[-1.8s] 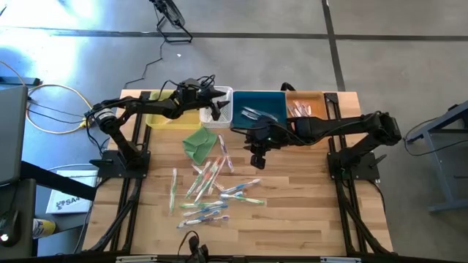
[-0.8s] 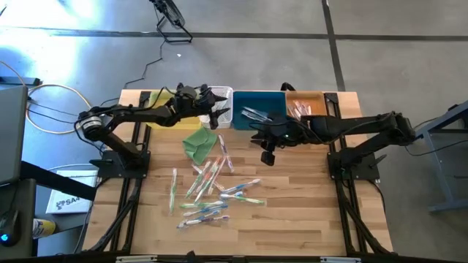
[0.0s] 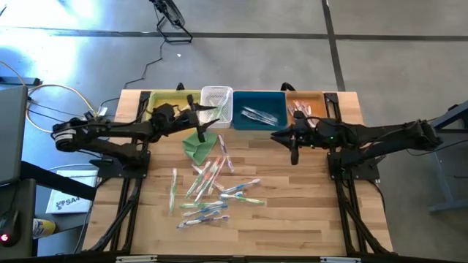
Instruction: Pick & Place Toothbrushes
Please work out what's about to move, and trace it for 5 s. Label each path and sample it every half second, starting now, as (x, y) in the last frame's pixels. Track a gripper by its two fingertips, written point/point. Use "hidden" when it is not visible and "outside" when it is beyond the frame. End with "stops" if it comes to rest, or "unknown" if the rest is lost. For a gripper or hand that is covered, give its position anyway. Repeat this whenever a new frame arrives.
robot's left gripper: (217, 108)/(220, 118) (203, 111)/(207, 122) (200, 123)/(202, 134) (202, 132)/(203, 143) (203, 135)/(202, 145) (193, 167)/(194, 171) (197, 158)/(197, 164) (188, 161)/(188, 161) (173, 178)/(173, 178) (163, 190)/(163, 190) (171, 194)/(171, 194)
robot's right gripper: (271, 137)/(272, 135) (279, 137)/(279, 134) (279, 140)/(279, 138) (278, 151)/(277, 149) stops

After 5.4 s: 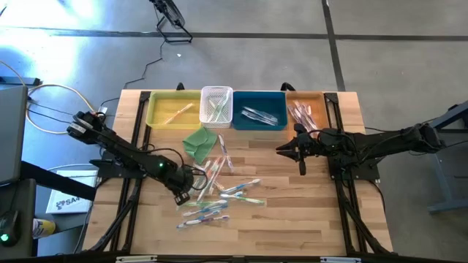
green wrapped toothbrush: (184, 188) (187, 187) (189, 186) (189, 186) (189, 186) (189, 186) (189, 186) (187, 183) (183, 177) (200, 143) (221, 104)
robot's left gripper: (184, 189)/(184, 189) (180, 179)/(180, 179) (185, 173)/(185, 173) (184, 168)/(186, 171) (187, 162)/(193, 167) (190, 167)/(196, 173) (191, 170)/(197, 176) (192, 172)/(196, 176) (188, 172)/(188, 172) (215, 146)/(215, 146) (234, 84)/(234, 85)

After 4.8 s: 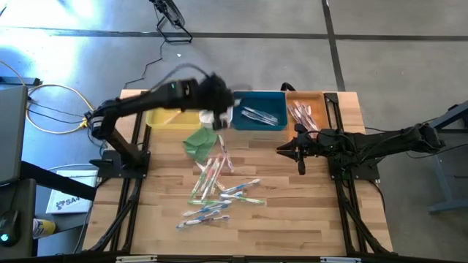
green wrapped toothbrush: (218, 110) (225, 97) (222, 103) stops
robot's left gripper: (230, 105)/(230, 105) (234, 88)/(235, 89) (224, 90)/(224, 90) (220, 93)/(221, 93) (215, 87)/(219, 91) (215, 87)/(220, 92) (215, 88)/(220, 93) (219, 90)/(223, 96) (222, 109)/(225, 117) (225, 127)/(226, 136) (229, 137)/(228, 146)

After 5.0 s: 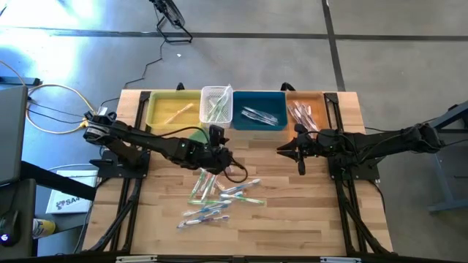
robot's left gripper: (229, 138)/(228, 147) (234, 148)/(231, 156) (226, 148)/(224, 157) (210, 141)/(211, 151) (210, 141)/(211, 151) (207, 145)/(208, 153) (202, 161)/(204, 167) (196, 168)/(200, 174) (195, 169)/(199, 175) (200, 168)/(204, 174) (200, 170)/(204, 176)

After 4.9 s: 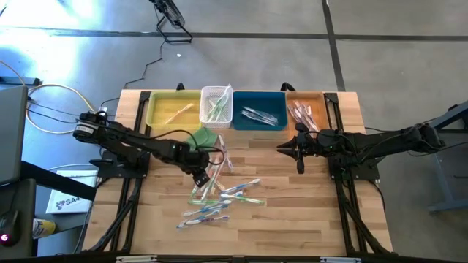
green wrapped toothbrush: (201, 178) (201, 178) (201, 178) (201, 178) (203, 177) (210, 153) (219, 113) (221, 99) stops
robot's left gripper: (201, 169)/(205, 175) (200, 170)/(205, 176) (200, 173)/(205, 179) (200, 175)/(204, 180) (203, 181)/(203, 181) (210, 171)/(210, 171) (221, 114)/(221, 114) (225, 99)/(225, 99) (227, 104)/(227, 104) stops

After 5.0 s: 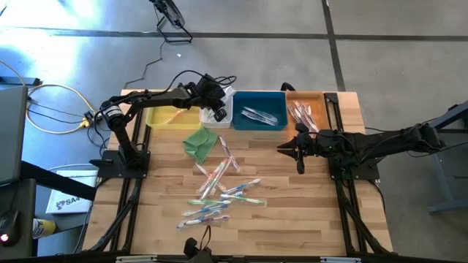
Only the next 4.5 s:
robot's left gripper: (224, 104)/(224, 105) (223, 103)/(225, 107) (222, 102)/(225, 108) (222, 102)/(225, 107) (222, 102)/(225, 107) (222, 102)/(225, 107) (225, 107)/(226, 113) (224, 115)/(225, 123) (228, 149)/(226, 157) (230, 154)/(228, 162)

